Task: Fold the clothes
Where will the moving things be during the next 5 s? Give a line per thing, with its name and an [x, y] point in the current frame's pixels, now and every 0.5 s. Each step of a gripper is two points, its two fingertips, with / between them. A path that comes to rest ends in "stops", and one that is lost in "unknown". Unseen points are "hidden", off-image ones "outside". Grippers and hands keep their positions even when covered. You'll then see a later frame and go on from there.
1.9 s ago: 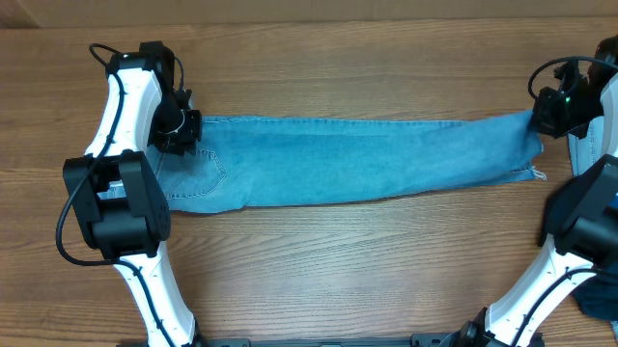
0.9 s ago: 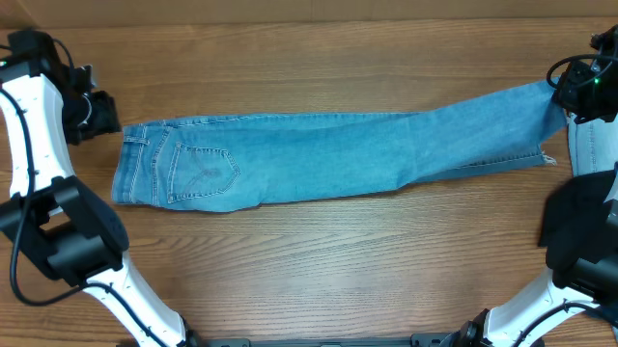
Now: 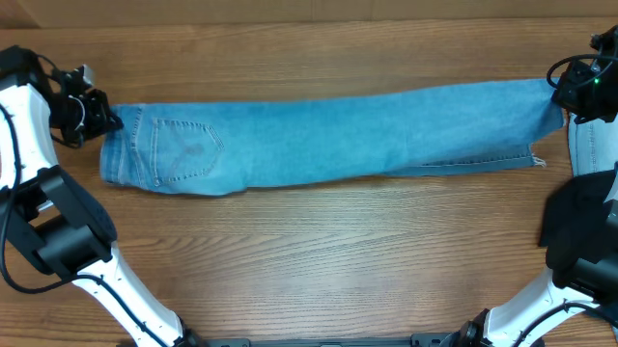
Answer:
blue denim jeans: [323, 139] [317, 130] [320, 120] [318, 121] [311, 130] [307, 137] [307, 137] [306, 143] [301, 167] stops
robot's left gripper: [119, 123]/[119, 123] [114, 98]/[115, 98] [106, 90]/[106, 90] [120, 82]/[120, 82] [131, 90]/[132, 90] [115, 102]/[152, 88] [165, 106]/[208, 102] [177, 150]/[217, 145] [164, 186]/[206, 176] [164, 182]/[206, 170] [164, 181]/[206, 169]
robot's right gripper: [576, 115]/[577, 115] [572, 117]/[572, 117] [575, 116]/[576, 116] [566, 120]/[567, 120] [565, 120]/[565, 120] [539, 119]/[589, 136] [522, 133]/[542, 137] [495, 155]/[524, 159] [504, 173]/[548, 175] [538, 169]/[591, 178] [522, 185]/[540, 188]

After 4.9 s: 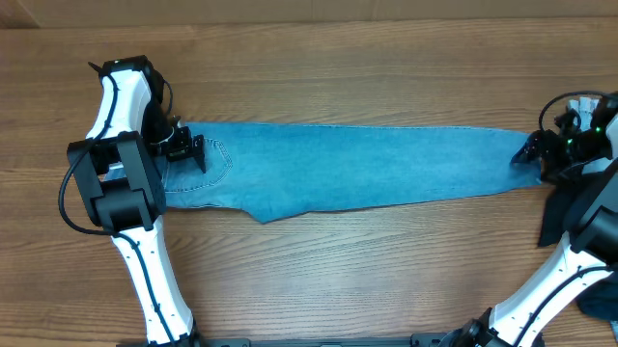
blue denim jeans: [301, 167] [299, 167] [286, 162] [275, 160] [270, 160] [270, 160] [270, 160] [270, 160] [268, 161] [263, 161] [259, 160]
robot's left gripper: [164, 181]/[206, 169] [164, 181]/[206, 169] [170, 139]/[209, 128] [160, 120]/[203, 109] [160, 121]/[203, 110] [157, 124]/[200, 114] stops
robot's right gripper: [522, 184]/[556, 191] [525, 178]/[526, 178] [472, 146]/[472, 146] [369, 140]/[369, 140] [321, 151]/[343, 141] [375, 149]/[389, 143] [335, 176]/[366, 159] [315, 182]/[333, 156] [325, 174]/[326, 172] [290, 160]/[292, 158] [274, 154]/[281, 148]

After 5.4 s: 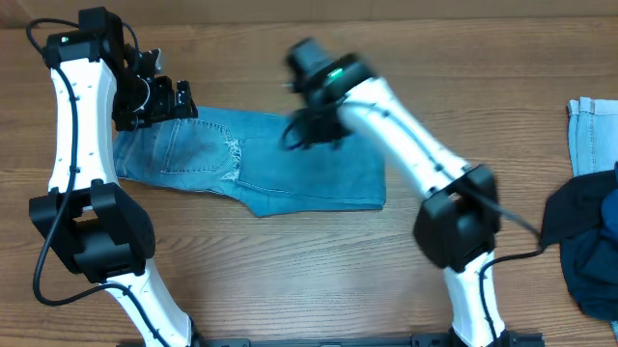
blue denim jeans: [259, 160] [256, 159] [248, 159] [231, 157] [228, 157] [213, 154] [175, 148] [140, 140] [196, 128] [234, 127] [240, 128]
robot's left gripper: [154, 125]/[198, 115] [142, 123]/[187, 113] [124, 155]/[159, 146] [102, 158]/[142, 146] [78, 149]/[119, 133] [87, 168]/[127, 152] [123, 165]/[124, 164] [0, 143]/[1, 142] [163, 73]/[165, 73] [242, 100]/[244, 101] [246, 96]/[250, 96]
robot's right gripper: [331, 140]/[352, 126] [405, 174]/[423, 168] [404, 175]/[422, 169] [404, 175]/[422, 169] [404, 175]/[422, 169] [404, 176]/[422, 169] [406, 176]/[422, 170] [439, 142]/[459, 138] stops

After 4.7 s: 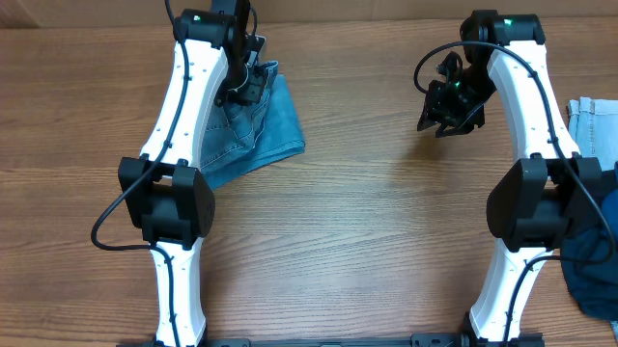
blue denim jeans: [238, 129] [241, 127] [242, 129] [242, 130] [241, 131] [240, 131] [232, 131] [189, 130] [147, 128] [64, 177] [65, 179]
robot's left gripper: [247, 101]/[248, 101] [248, 88]/[290, 87] [279, 83]/[308, 89] [285, 132]/[307, 134] [176, 92]/[221, 84] [227, 137]/[271, 137] [161, 133]/[206, 121] [196, 143]/[217, 134] [103, 153]/[104, 152] [23, 234]/[25, 200] outside/[24, 172]

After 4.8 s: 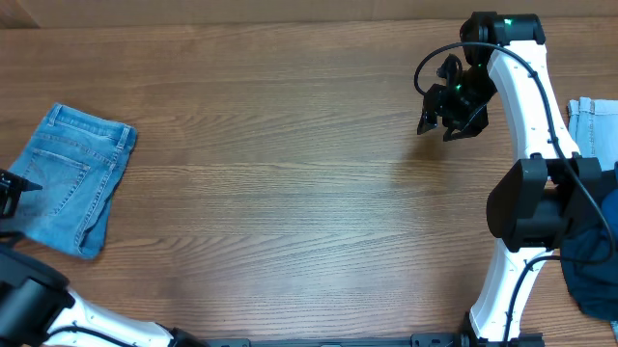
blue denim jeans: [66, 178] [64, 179] [62, 181] [66, 163] [68, 159] [67, 160] [59, 158] [50, 156] [44, 155] stops
robot's left gripper: [19, 235]/[35, 187] [56, 160]/[72, 150] [87, 193]/[95, 190] [90, 148]/[96, 144] [83, 108]/[102, 98] [140, 164]/[164, 153] [111, 159]/[141, 150] [87, 168]/[127, 155] [121, 106]/[172, 100] [158, 85]/[206, 82] [147, 124]/[207, 130]
robot's right gripper: [444, 146]/[473, 140] [443, 144]/[472, 138] [444, 146]/[473, 140] [444, 145]/[472, 139] [443, 142]/[471, 137] [443, 143]/[472, 137] [443, 144]/[472, 138] [443, 142]/[472, 137] [424, 99]/[465, 93] [452, 79]/[507, 72] [525, 135]/[605, 143]

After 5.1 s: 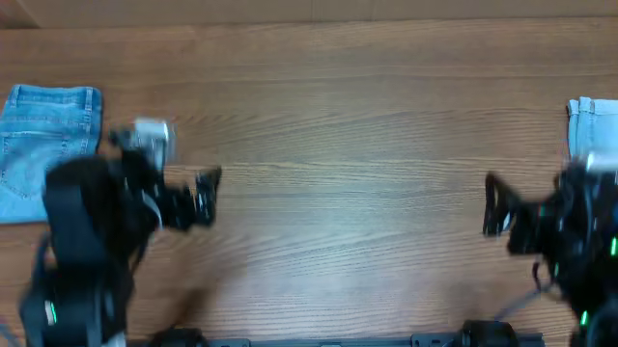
robot's left gripper: [160, 156]/[219, 166] [178, 225]/[231, 233] [178, 225]/[231, 233] [178, 225]/[232, 233] [178, 225]/[232, 233] [178, 225]/[232, 233] [172, 222]/[225, 229] [166, 196]/[221, 203] stops
robot's right gripper: [525, 179]/[604, 191] [513, 245]/[587, 256] [498, 225]/[567, 237] [495, 178]/[554, 198] [470, 191]/[525, 206] stops

